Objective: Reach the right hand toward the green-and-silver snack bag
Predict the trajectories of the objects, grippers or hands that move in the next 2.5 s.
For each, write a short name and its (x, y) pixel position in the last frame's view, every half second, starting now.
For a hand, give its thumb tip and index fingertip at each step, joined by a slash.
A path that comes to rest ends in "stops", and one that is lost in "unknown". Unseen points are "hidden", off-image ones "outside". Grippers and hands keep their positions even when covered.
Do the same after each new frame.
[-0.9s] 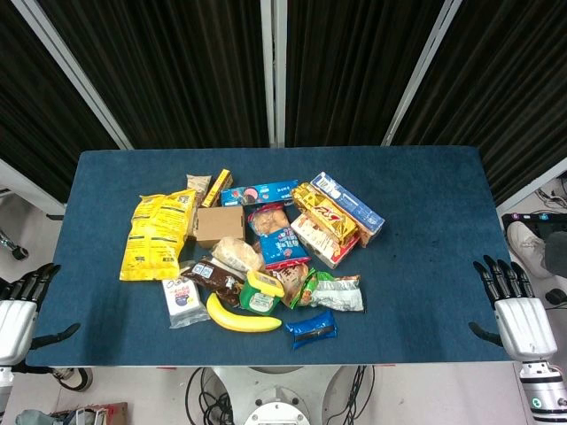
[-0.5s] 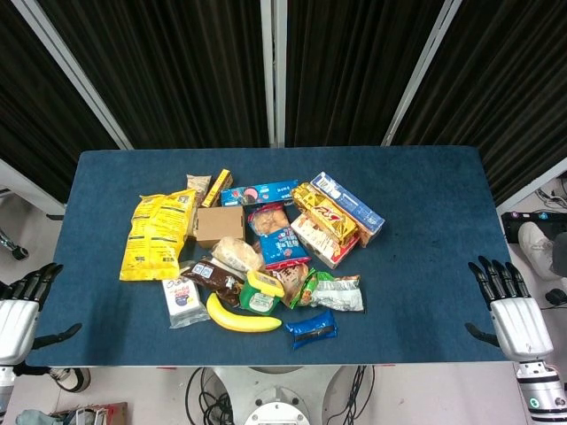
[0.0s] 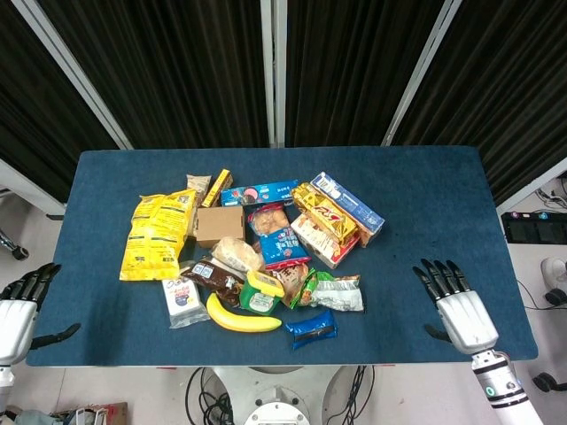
green-and-silver snack bag: (329, 291) (329, 291) (329, 291) (328, 294) (325, 299) (327, 304)
right robot hand: (424, 326)/(413, 267) (369, 315)/(353, 260) (339, 320)/(312, 259) (332, 318)/(303, 266) (328, 314)/(306, 274) (327, 311)/(310, 276)

